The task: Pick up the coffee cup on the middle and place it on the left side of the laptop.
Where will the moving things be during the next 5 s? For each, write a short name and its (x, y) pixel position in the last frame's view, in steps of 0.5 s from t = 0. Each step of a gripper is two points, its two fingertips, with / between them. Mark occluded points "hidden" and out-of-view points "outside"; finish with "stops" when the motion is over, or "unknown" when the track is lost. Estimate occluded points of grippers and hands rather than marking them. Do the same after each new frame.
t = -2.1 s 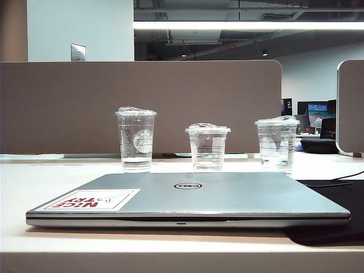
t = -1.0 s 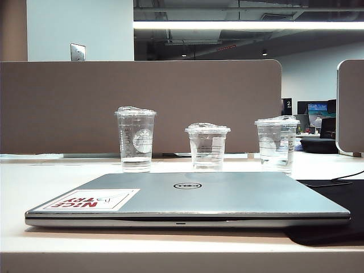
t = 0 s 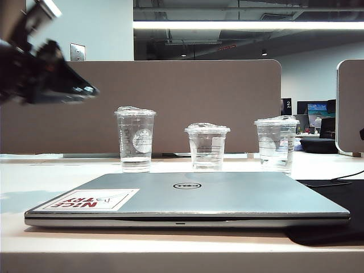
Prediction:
short clear plastic lidded cup: (208, 147) (208, 147) (208, 147) (208, 147) (208, 147) (209, 147) (209, 147) (209, 147) (209, 147) (210, 136) (206, 109)
robot's left gripper: (84, 95)/(97, 89) (114, 129)/(133, 122) (135, 135)/(156, 132) (177, 147)/(201, 144) (195, 153)/(220, 149) (193, 162)/(219, 159) (201, 152)/(227, 149) (204, 155)/(231, 152) (209, 154)/(225, 152) (210, 145)/(227, 143) (210, 112)/(226, 107)

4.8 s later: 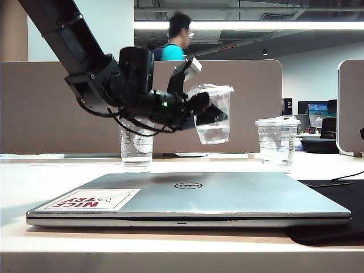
short clear plastic lidded cup: (212, 114) (193, 97) (156, 75) (130, 81) (93, 104) (63, 127) (44, 147) (45, 158) (53, 161) stops
robot's left gripper: (213, 119)/(229, 115) (197, 106)/(213, 101) (160, 85)/(175, 79) (136, 89)/(151, 83) (95, 111)/(113, 107) (60, 133)/(80, 130) (47, 154)/(67, 151) (48, 166)/(70, 161) (49, 158)/(78, 151) (21, 158)/(51, 150) (14, 122)/(22, 119)

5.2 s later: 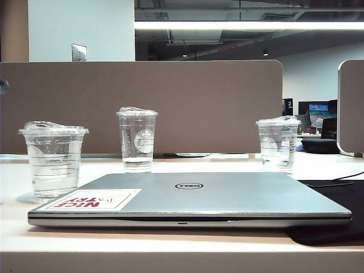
robot's left gripper: (8, 87)/(9, 86) outside outside outside outside outside outside outside outside stops

